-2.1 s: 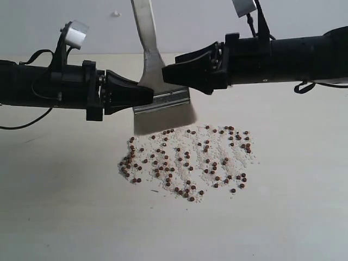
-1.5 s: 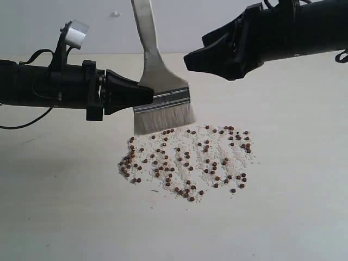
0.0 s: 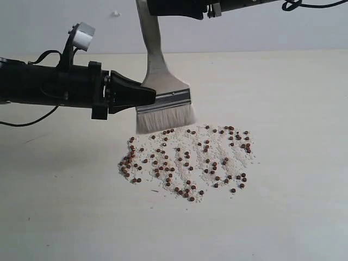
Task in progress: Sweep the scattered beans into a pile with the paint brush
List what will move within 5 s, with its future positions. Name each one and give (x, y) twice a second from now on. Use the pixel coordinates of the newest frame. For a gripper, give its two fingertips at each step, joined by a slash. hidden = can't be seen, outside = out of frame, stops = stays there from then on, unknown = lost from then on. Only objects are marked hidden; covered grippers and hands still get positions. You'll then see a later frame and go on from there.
wooden paint brush: (160, 79) (160, 79) (160, 79) (160, 81) (162, 83) (179, 77) (214, 61) (294, 79) (333, 93) (343, 103) (347, 109)
robot's left gripper: (156, 93)/(158, 97) (156, 93)/(158, 96) (156, 93)/(158, 96) (156, 94)/(157, 97) (155, 95)/(157, 101) (145, 80)/(151, 93) (108, 63)/(108, 63) (97, 91)/(97, 91) (85, 124)/(85, 124) (23, 134)/(23, 134) outside
robot's right gripper: (147, 8)/(157, 5) (134, 20)/(144, 16) (122, 21)/(131, 17) (124, 22)/(126, 19) (126, 31)/(127, 29) (134, 26)/(136, 25) outside outside (346, 15)/outside outside outside

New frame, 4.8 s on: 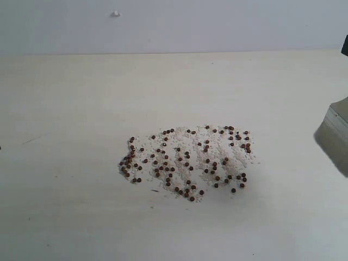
wooden paint brush: (347, 109) (347, 109) (347, 109) (347, 110) (347, 111) (344, 112) (345, 100) (334, 82) (330, 111) (325, 121) (311, 105)
robot's right gripper: outside outside outside outside outside outside outside outside outside (347, 48)/outside (346, 27)/outside

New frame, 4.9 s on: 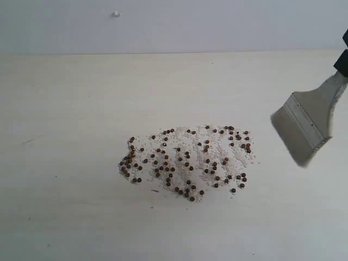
wooden paint brush: (315, 108) (298, 94) (292, 83) (218, 98) (126, 120) (116, 135) (128, 141) (144, 142) (153, 142) (155, 139) (153, 124)
brown beans and white grains: (186, 161) (186, 161) (186, 161) (186, 161) (186, 161) (186, 161) (188, 161) (192, 161) (196, 161) (197, 161) hidden
robot's right gripper: (347, 30)/outside (322, 27)/(328, 28) (312, 9)/(318, 10) (237, 17)/(243, 17) (134, 52)/(141, 53) (126, 73)/(133, 75) (138, 88)/(144, 89) (148, 89)/(154, 88) (152, 88)/(158, 87) (147, 82)/(154, 81) (137, 68)/(144, 66)

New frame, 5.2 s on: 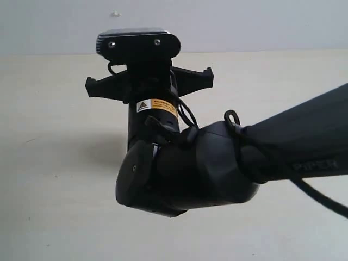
wooden paint brush: (152, 117) (133, 116) (156, 124) (171, 123) (180, 118) (182, 109) (185, 127) (182, 138) (180, 154) (188, 161) (195, 150)
brown beans and white grains: hidden (197, 161) (200, 161) (203, 161) (206, 161) (206, 161) (206, 161) (206, 161) (206, 161) (209, 161) (211, 161)
robot's right gripper: (144, 51)/(151, 51) (152, 62)/(157, 64) (173, 74)/(179, 76) (183, 73)/(188, 73) (184, 63)/(190, 63) (184, 50)/(190, 51) (196, 65)/(202, 66) (201, 81)/(207, 82) (183, 94)/(189, 95) (194, 97)/(200, 97) (187, 88)/(194, 88)

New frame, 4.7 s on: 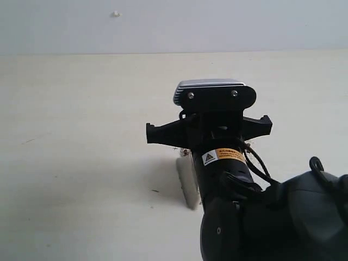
wooden paint brush: (193, 162) (196, 141) (265, 113) (279, 122) (262, 125) (242, 125) (231, 125) (231, 123) (242, 110) (247, 92) (240, 96)
robot's right gripper: (193, 97)/(200, 97) (191, 75)/(198, 75) (275, 47)/(283, 47) (283, 52)/(290, 51) (258, 73)/(264, 72) (241, 72)/(247, 72) (237, 73)/(243, 73) (237, 74)/(243, 74) (255, 54)/(261, 54) (240, 30)/(246, 28) (233, 49)/(238, 48)

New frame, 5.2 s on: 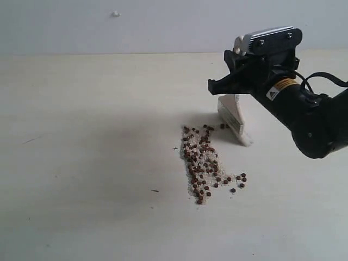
wooden paint brush: (233, 104) (214, 111) (233, 106) (276, 122) (310, 151) (311, 152) (312, 152) (323, 151) (291, 152) (247, 153) (233, 154)
robot's right gripper: (224, 56)/(229, 54) (201, 66)/(205, 64) (219, 49)/(224, 48) (284, 62)/(290, 62) (335, 89)/(341, 91) (340, 86)/(347, 87) (331, 88)/(338, 89) (329, 85)/(336, 85) (287, 91)/(294, 91) (249, 91)/(254, 92) (239, 91)/(245, 92)

